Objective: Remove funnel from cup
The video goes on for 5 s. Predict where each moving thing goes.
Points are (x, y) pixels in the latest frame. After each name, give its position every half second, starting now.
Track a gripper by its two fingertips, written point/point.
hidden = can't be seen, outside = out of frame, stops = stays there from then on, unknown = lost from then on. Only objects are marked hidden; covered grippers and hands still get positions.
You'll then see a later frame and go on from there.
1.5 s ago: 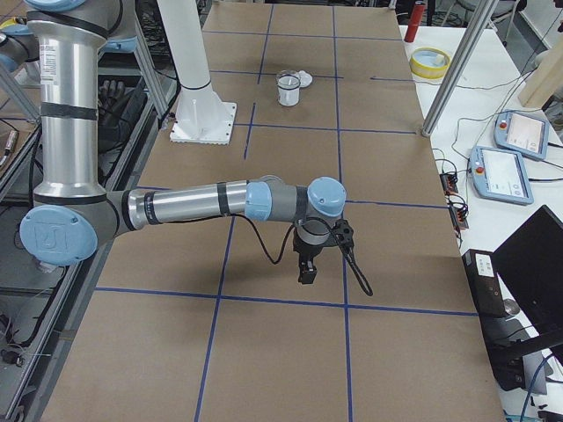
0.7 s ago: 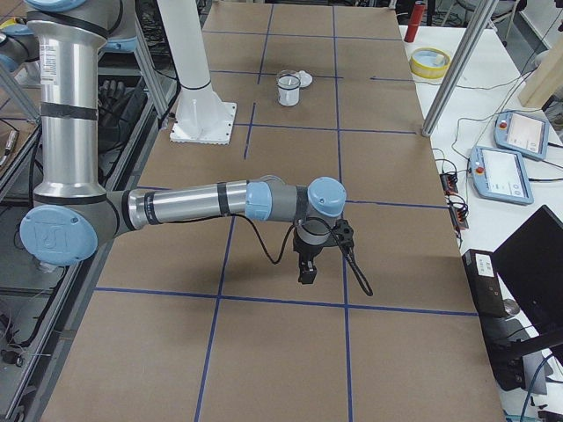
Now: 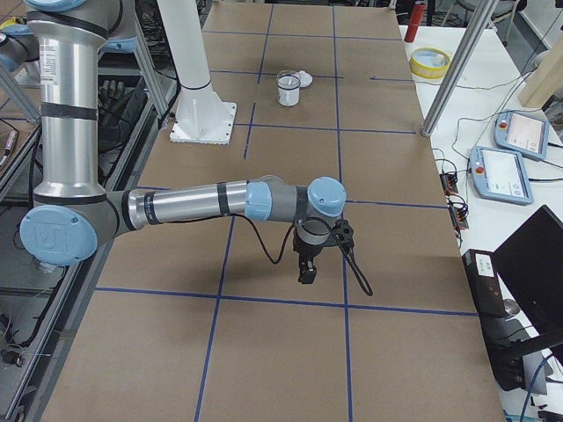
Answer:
robot's left gripper: outside outside outside (320, 6)/(318, 14) (306, 38)/(304, 48) (295, 61)/(292, 72) (293, 78)/(291, 90) (292, 82)/(290, 93) (291, 85)/(290, 92) (289, 87)/(289, 92) (287, 90)/(287, 90)

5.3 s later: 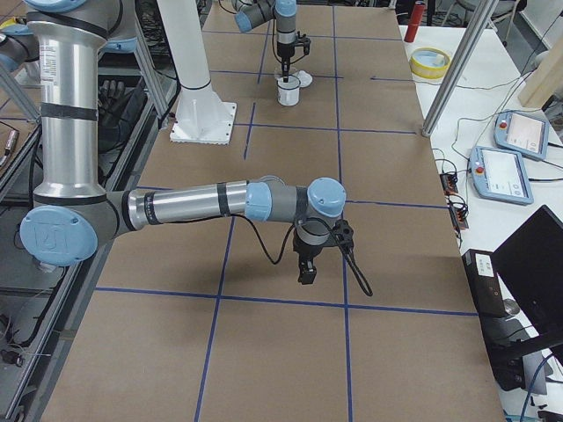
clear glass funnel: (285, 76) (299, 67) (313, 57) (331, 59) (351, 71) (357, 75) (361, 79) (360, 82) (356, 82) stops
robot's left gripper: (285, 83)/(285, 84) (292, 61)/(292, 62) (313, 52)/(314, 52) (341, 54)/(341, 54) (360, 65)/(361, 65) (366, 71)/(366, 70) (367, 73)/(368, 73) (367, 76)/(368, 75) (361, 77)/(372, 70) (356, 76)/(368, 70) (341, 75)/(352, 76)

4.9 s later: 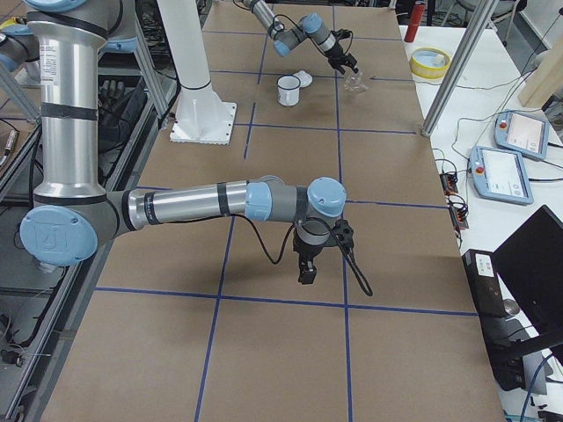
white lid with knob: (302, 79) (302, 79) (302, 79) (302, 79) (302, 79) (302, 79) (302, 79) (302, 79) (301, 76) (302, 59) (297, 58)
robot's left gripper: (344, 76)/(355, 75) (328, 69)/(337, 75) (315, 62)/(319, 71) (309, 63)/(312, 73) (304, 68)/(307, 78) (304, 71)/(306, 80) (303, 73)/(305, 81) (302, 75)/(304, 81) (301, 75)/(302, 78) (303, 56)/(305, 59) (300, 45)/(302, 49)

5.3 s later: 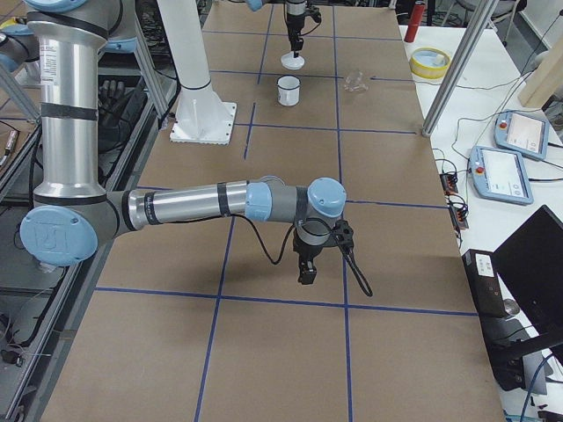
white lid with knob: (292, 61) (288, 72) (288, 76) stops
robot's left gripper: (293, 57)/(295, 61) (288, 70)/(291, 74) (289, 72)/(292, 77) (289, 73)/(292, 77) (288, 68)/(295, 78) (301, 55)/(306, 64) (324, 31)/(323, 41) (337, 9)/(334, 18) outside/(329, 2) outside/(322, 1) outside/(318, 3)

